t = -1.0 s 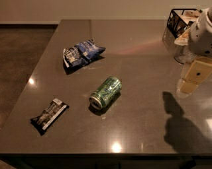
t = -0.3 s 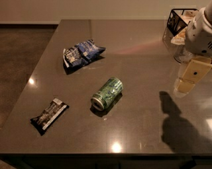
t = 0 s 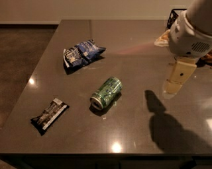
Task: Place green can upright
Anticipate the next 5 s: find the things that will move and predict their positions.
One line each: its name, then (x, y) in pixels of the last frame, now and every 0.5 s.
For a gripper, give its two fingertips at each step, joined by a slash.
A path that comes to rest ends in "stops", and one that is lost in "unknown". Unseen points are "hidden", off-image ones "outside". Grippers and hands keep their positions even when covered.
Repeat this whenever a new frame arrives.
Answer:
green can: (106, 93) (104, 92) (103, 92) (104, 92) (107, 94) (105, 93) (104, 87) (102, 81) (101, 76) (99, 76) (100, 75)
robot gripper: (155, 44)/(168, 96) (123, 55)/(148, 105) (99, 68)/(133, 112) (85, 78)/(121, 116) (82, 85)/(114, 115) (88, 94)/(105, 110) (86, 87)/(101, 103) (85, 76)/(96, 94) (85, 67)/(91, 84) (85, 65)/(88, 79) (89, 61)/(90, 75)

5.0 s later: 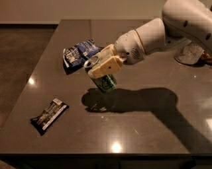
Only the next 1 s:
green can: (100, 75) (107, 74) (112, 75)
robot gripper: (89, 61)/(90, 75) (98, 60)/(98, 73) (106, 59)/(105, 73)

